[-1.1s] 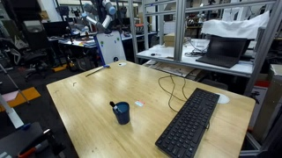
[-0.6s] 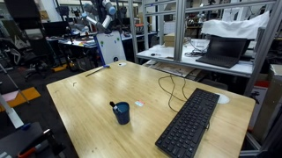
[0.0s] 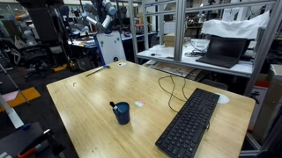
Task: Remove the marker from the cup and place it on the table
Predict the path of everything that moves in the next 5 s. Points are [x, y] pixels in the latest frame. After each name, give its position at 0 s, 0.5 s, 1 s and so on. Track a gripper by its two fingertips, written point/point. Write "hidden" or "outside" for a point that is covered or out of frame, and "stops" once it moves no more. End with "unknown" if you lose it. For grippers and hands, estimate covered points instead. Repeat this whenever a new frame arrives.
gripper: [64, 62]/[68, 55] [71, 74]/[79, 65] [71, 75]/[80, 65] [90, 87]/[99, 73] [103, 90]/[110, 78] [104, 91]/[111, 78] [104, 91]/[111, 79] [111, 94]/[118, 81] [116, 101]/[121, 87] [120, 102]/[122, 92] [120, 109]/[122, 99]

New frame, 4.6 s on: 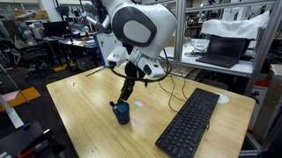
marker with black cap: [119, 111] [119, 111] [117, 111] [116, 112] [115, 112] [115, 112] [119, 106] [122, 95] [123, 86] [123, 90] [123, 97]
dark blue cup: [122, 113] [122, 113] [121, 113] [120, 113] [119, 113] [119, 112] [123, 111] [127, 110] stops
gripper: [120, 103]/[123, 93] [119, 109]/[122, 100] [118, 109]/[120, 101] [114, 110]/[117, 102] [109, 113]/[112, 105] [109, 110]/[110, 107] [113, 105]/[114, 103] [116, 95]/[117, 92] [117, 83]/[118, 81] [116, 90]/[116, 88] [118, 100]/[118, 98]

